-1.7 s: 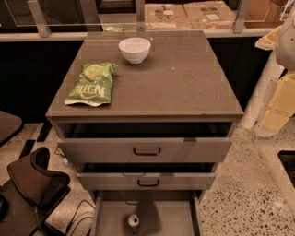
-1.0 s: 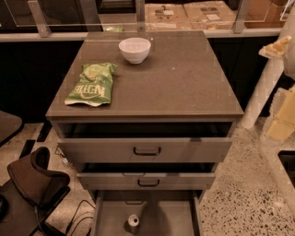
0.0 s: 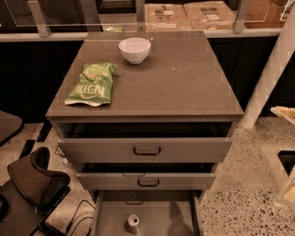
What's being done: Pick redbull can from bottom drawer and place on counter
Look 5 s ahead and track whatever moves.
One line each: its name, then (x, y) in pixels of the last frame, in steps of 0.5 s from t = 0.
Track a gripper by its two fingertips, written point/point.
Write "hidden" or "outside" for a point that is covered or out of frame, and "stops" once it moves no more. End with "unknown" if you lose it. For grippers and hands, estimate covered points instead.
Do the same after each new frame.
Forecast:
robot gripper: (272, 109)/(277, 201) (270, 136)/(275, 227) (270, 144)/(275, 234) (264, 153)/(264, 234) (257, 169)/(256, 234) (249, 187)/(249, 234) (245, 192)/(245, 234) (243, 192)/(243, 234) (234, 200)/(233, 234) (222, 208)/(221, 234) (209, 213)/(206, 234)

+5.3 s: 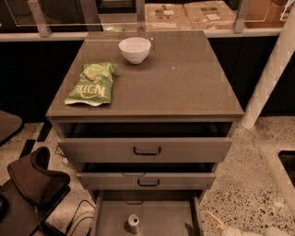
robot gripper: (207, 212)/(204, 234) (197, 210)/(193, 234) (182, 207)/(179, 234) (167, 206)/(163, 234) (163, 206)/(159, 234) (155, 208)/(152, 234) (146, 212)/(143, 234) (143, 207)/(140, 234) (142, 203)/(139, 234) (140, 201)/(138, 234) (139, 204)/(136, 234)

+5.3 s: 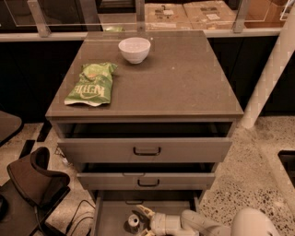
silver Red Bull can: (134, 224) (134, 224) (134, 225) (133, 226) (134, 225) (140, 221) (146, 216) (153, 211) (158, 206) (162, 202) (164, 200)
robot gripper: (137, 206)/(135, 234) (134, 213)/(131, 233) (134, 215)/(130, 231) (134, 215)/(129, 232) (135, 215)/(130, 231) (141, 211)/(136, 227) (147, 205)/(142, 222) (154, 200)/(148, 217) (159, 195)/(153, 213) (163, 190)/(158, 209) (164, 187)/(159, 207)

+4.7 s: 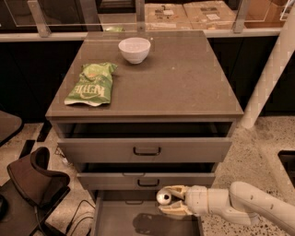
silver Red Bull can: (164, 201) (164, 200) (166, 201) (175, 195) (184, 184) (189, 168) (190, 150) (189, 142) (194, 128) (199, 102) (200, 77)
robot gripper: (165, 188)/(159, 208) (164, 186)/(159, 207) (166, 184)/(160, 205) (176, 177)/(169, 199) (186, 165)/(178, 187) (189, 146)/(181, 170) (191, 127)/(181, 152) (189, 118)/(179, 144) (195, 103)/(183, 127) (203, 77)/(190, 99) (204, 54)/(193, 71)

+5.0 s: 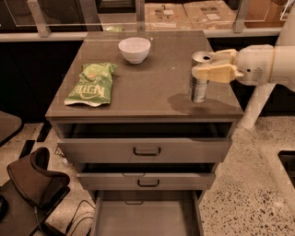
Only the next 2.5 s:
silver Red Bull can: (200, 77) (192, 69) (187, 65) (185, 67) stops
robot gripper: (204, 54)/(193, 71) (198, 47)/(187, 62) (193, 44)/(183, 58) (190, 47)/(180, 60) stops

